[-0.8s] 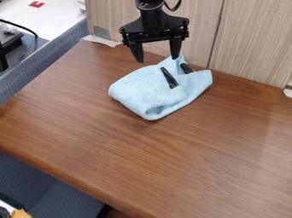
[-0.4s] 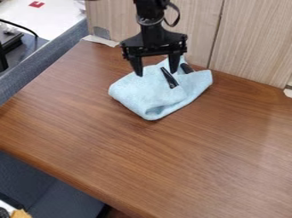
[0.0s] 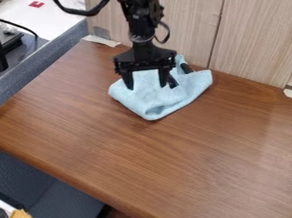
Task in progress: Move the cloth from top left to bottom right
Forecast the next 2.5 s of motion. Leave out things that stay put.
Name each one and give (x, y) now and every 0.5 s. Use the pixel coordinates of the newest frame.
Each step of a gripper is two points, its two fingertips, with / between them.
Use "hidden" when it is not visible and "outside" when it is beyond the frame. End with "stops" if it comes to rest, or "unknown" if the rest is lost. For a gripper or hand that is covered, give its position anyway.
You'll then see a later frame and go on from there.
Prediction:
light blue cloth: (159, 89) (159, 90) (159, 91) (166, 108) (171, 124) (172, 130)
black robot gripper: (130, 89)/(163, 87) (128, 101)/(157, 98) (126, 108)/(155, 106) (132, 128)/(163, 127) (134, 144)/(167, 144) (137, 135)/(173, 137)

